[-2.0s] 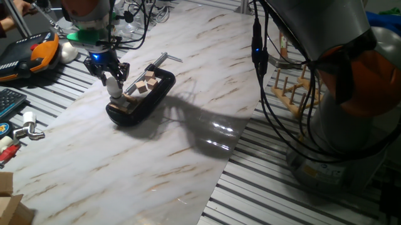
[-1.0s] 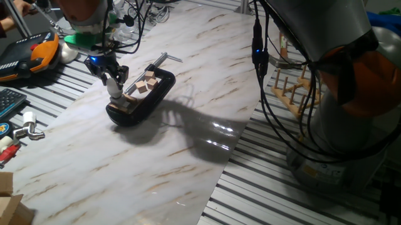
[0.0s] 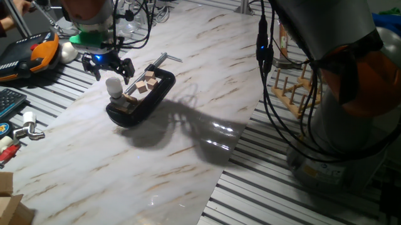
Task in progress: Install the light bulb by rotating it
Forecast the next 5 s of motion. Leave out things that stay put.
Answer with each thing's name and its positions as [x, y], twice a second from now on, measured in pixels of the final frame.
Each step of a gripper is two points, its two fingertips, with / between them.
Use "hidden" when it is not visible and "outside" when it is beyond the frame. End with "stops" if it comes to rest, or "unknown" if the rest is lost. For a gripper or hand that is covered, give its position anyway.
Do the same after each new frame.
gripper: [99, 77]/[125, 81] [102, 66]/[121, 66] [109, 61]/[117, 60] [118, 58]/[118, 58] [129, 61]/[129, 61] [137, 61]/[137, 61] [140, 64]/[140, 64] stops

